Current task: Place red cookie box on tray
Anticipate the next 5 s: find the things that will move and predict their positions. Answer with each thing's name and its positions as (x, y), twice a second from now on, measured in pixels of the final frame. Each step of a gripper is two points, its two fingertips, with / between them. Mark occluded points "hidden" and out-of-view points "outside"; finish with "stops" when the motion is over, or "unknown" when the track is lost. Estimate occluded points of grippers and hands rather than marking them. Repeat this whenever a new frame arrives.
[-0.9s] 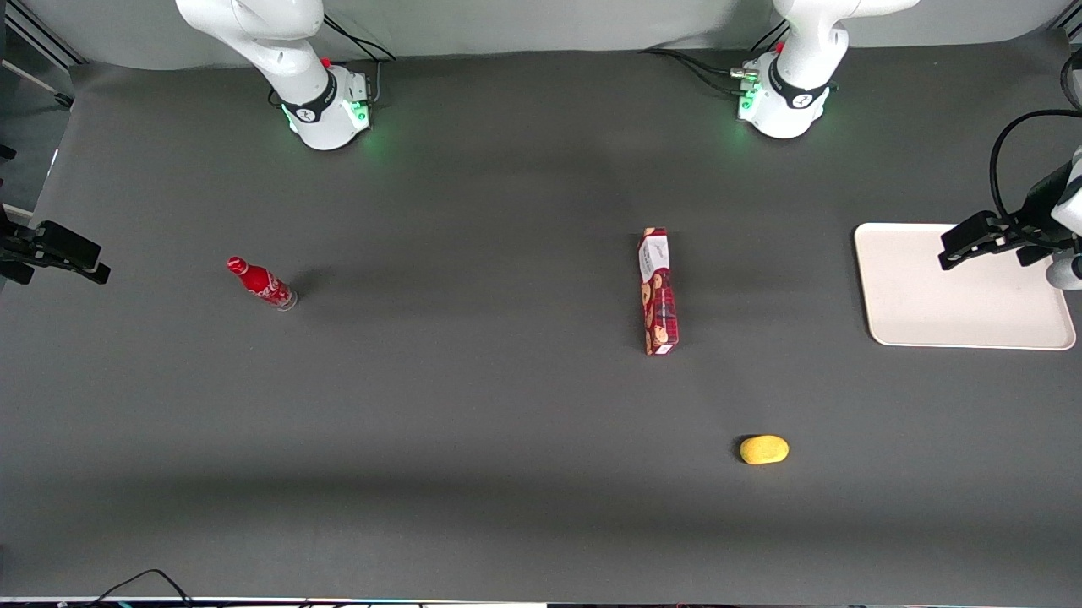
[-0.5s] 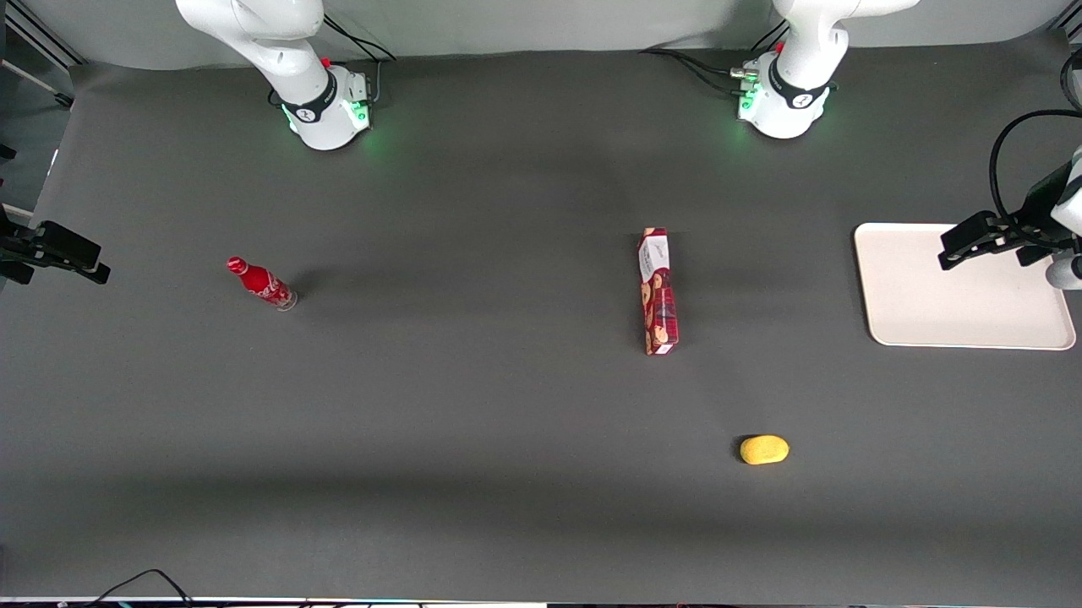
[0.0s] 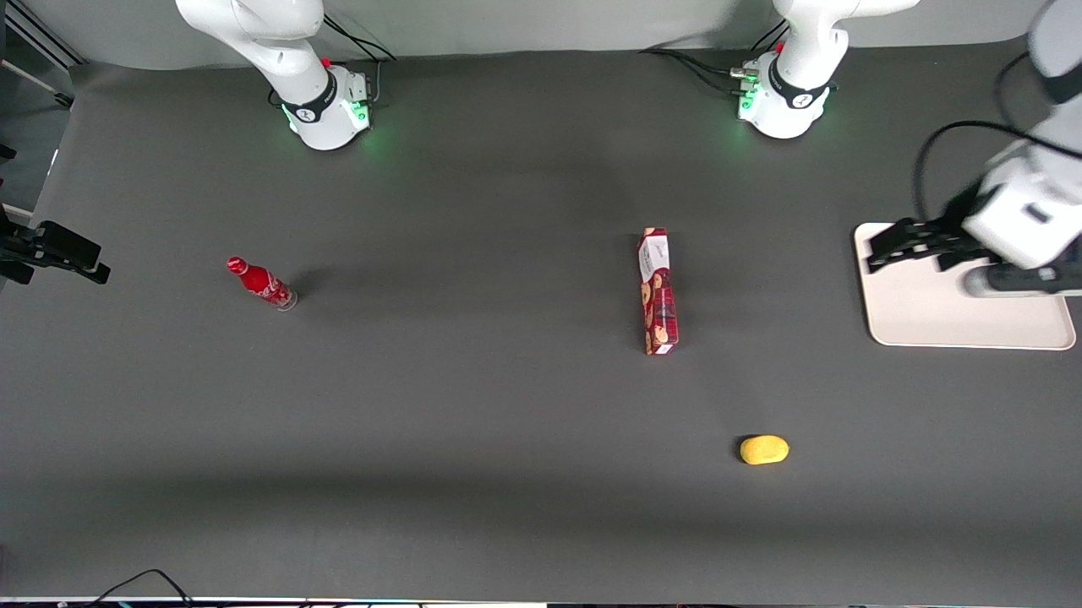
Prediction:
red cookie box: (658, 291) (658, 291) (658, 291) (658, 291) (658, 291) (658, 291) (683, 294) (712, 299) (842, 303) (1036, 266) hidden
gripper: (871, 267)/(936, 264) (767, 294)/(829, 290) (706, 316)/(760, 313) (657, 307)/(703, 306) (642, 294)/(685, 293) (647, 293)/(671, 292) (655, 293)/(661, 293) (686, 302)/(691, 301) (831, 307)/(838, 306) (1033, 270)/(1042, 269) outside

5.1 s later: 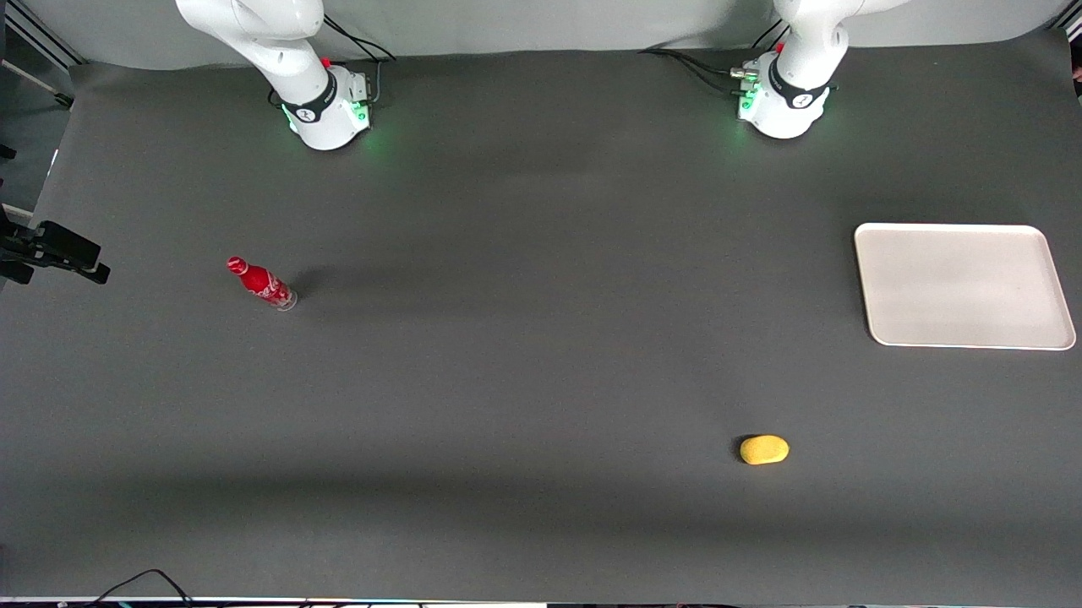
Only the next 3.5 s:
gripper: outside outside (1039, 269)/(1044, 269) (1040, 274)/(1046, 274) (1039, 280)/(1044, 280) (1041, 286)/(1080, 285) outside (1080, 270)/outside

